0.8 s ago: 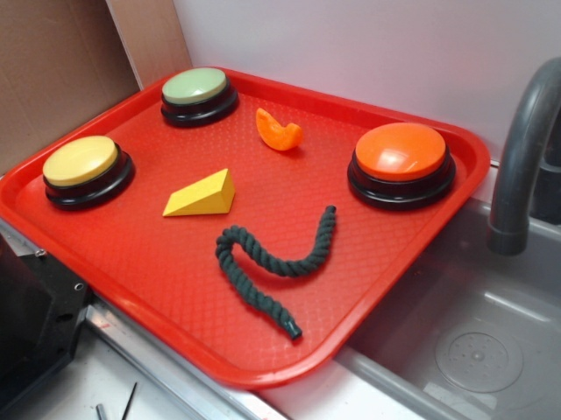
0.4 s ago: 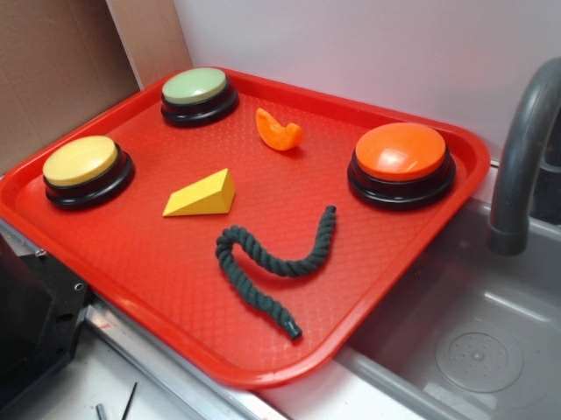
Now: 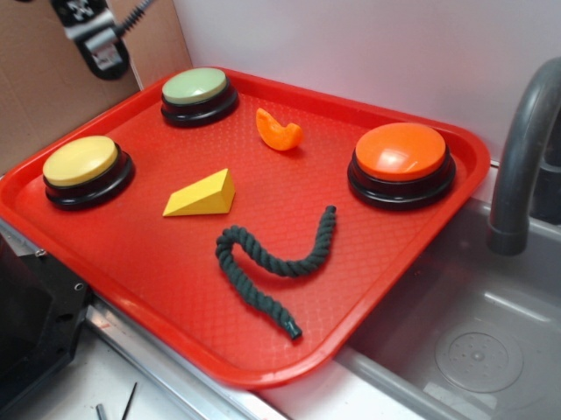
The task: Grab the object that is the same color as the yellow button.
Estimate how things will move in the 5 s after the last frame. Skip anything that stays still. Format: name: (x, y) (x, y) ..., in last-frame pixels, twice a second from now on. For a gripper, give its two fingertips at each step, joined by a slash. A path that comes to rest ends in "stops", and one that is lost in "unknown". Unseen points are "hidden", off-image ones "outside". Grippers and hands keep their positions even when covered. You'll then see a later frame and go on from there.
yellow wedge block: (205, 195) (213, 195) (228, 200) (228, 200) (228, 200) (228, 200) (228, 200) (228, 200) (229, 201) (231, 202) (228, 197)
robot's right gripper: (112, 46)/(127, 68) (216, 127)/(200, 169) (220, 187)/(208, 227) (210, 185)/(203, 226) (181, 107)/(189, 147) (162, 89)/(191, 121) (162, 139)/(226, 152) (179, 176)/(248, 160) (208, 207)/(265, 175) (205, 229)/(271, 203) (221, 224)/(278, 204)

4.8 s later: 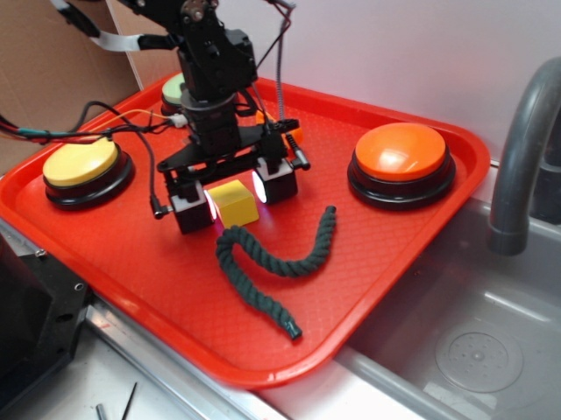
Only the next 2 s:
yellow wedge block: (232, 203) (222, 189) (212, 174) (167, 110) (122, 46)
robot's right gripper: (211, 227)/(276, 203) (226, 225)/(276, 208) (197, 192)/(251, 184) (151, 107)/(202, 120) (120, 52)/(159, 69)

